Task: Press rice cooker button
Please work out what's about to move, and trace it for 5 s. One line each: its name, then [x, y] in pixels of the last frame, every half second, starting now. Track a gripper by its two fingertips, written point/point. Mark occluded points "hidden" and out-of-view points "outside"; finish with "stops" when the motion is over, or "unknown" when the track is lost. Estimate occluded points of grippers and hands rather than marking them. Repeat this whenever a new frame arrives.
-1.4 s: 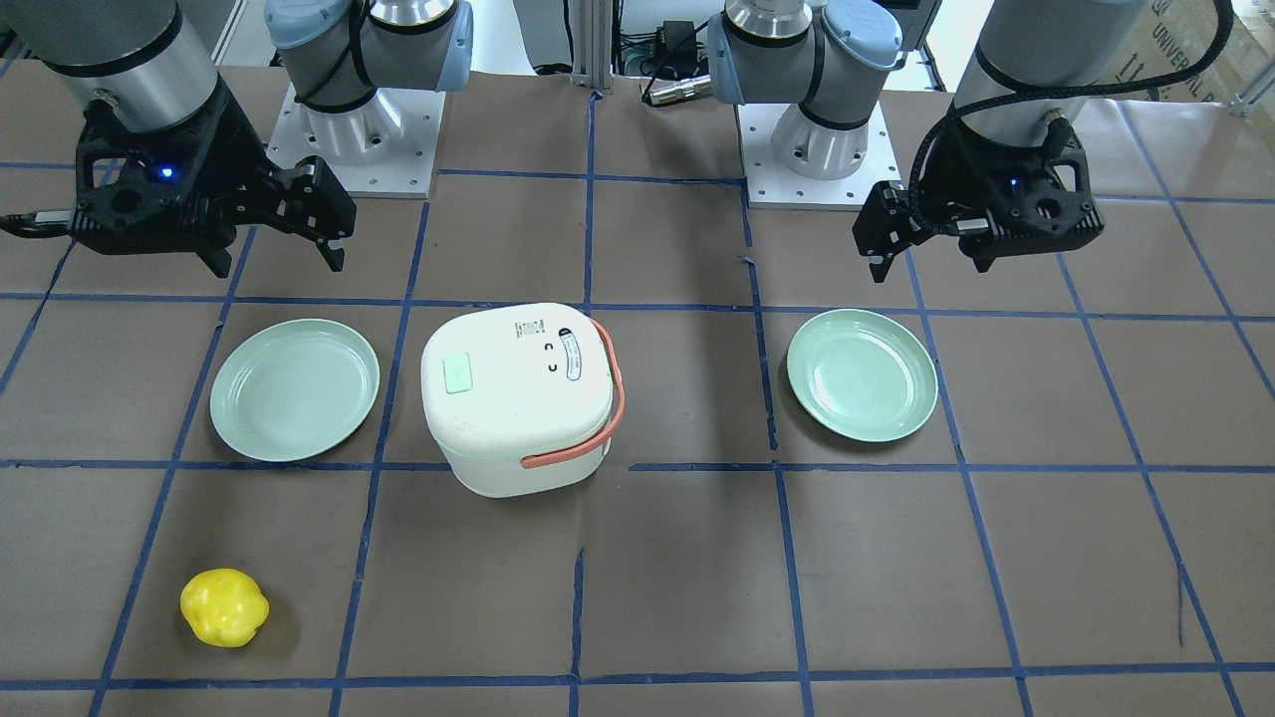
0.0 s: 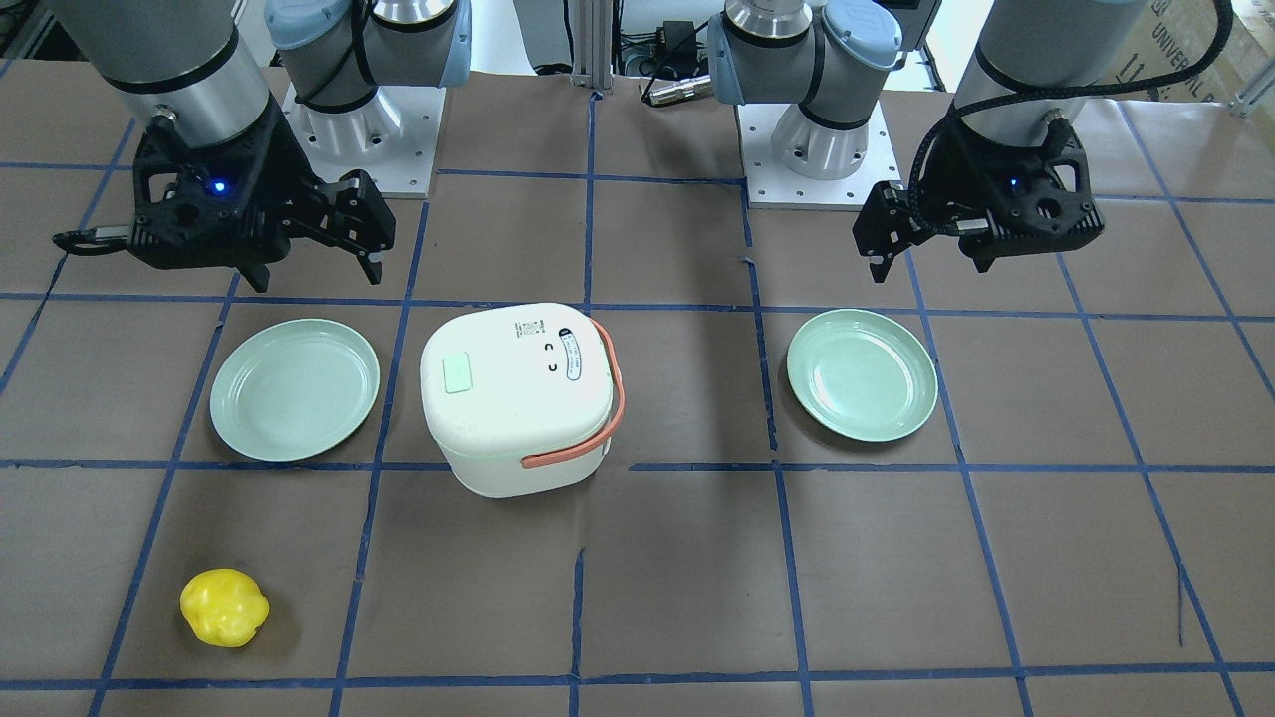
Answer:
robot's right gripper: [373, 278]/[269, 285] [403, 323]/[304, 330] [399, 352]/[364, 354] [395, 371]/[390, 371] [432, 375]/[431, 375] [442, 376]/[441, 376] [447, 376]/[446, 376] [450, 379]/[448, 379] [450, 381]/[449, 381] [450, 380]/[447, 380] [446, 361]/[430, 361]

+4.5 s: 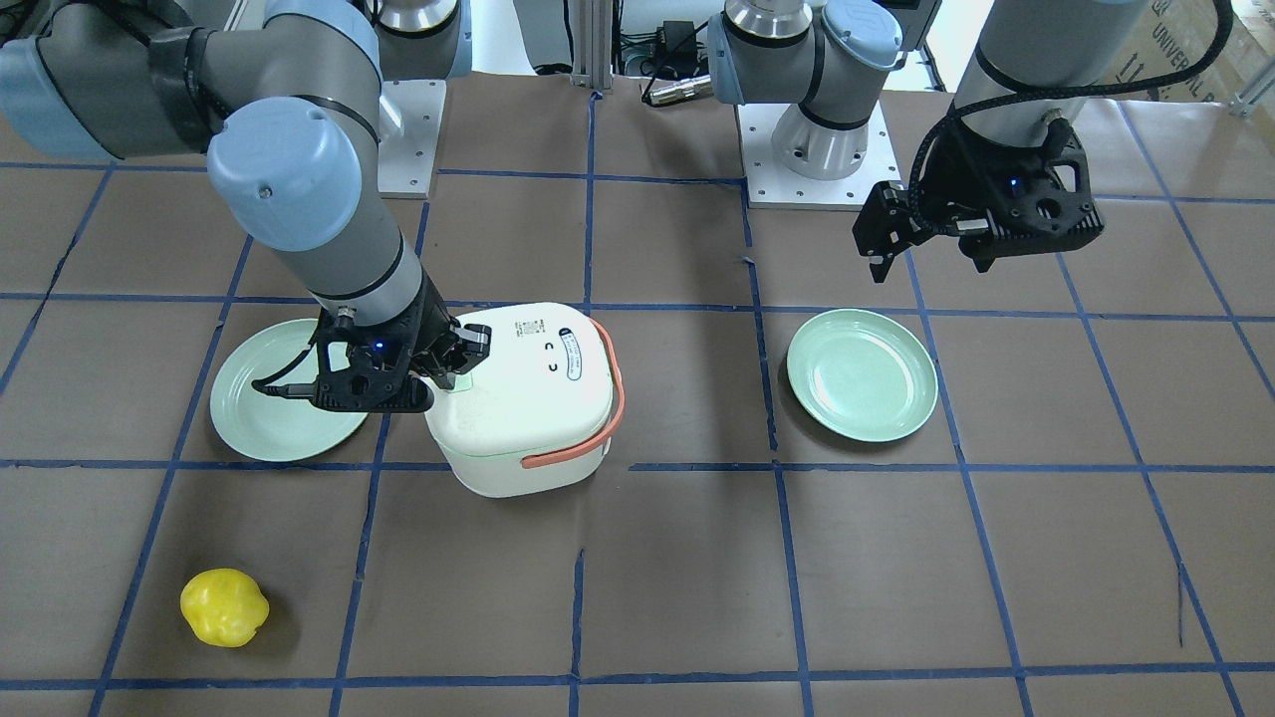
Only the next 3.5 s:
robot's right gripper: [450, 380]/[447, 380] [446, 361]/[430, 361] [376, 346]/[288, 357] [339, 319]/[227, 337] [329, 297]/[219, 313] [344, 282]/[238, 299] stops

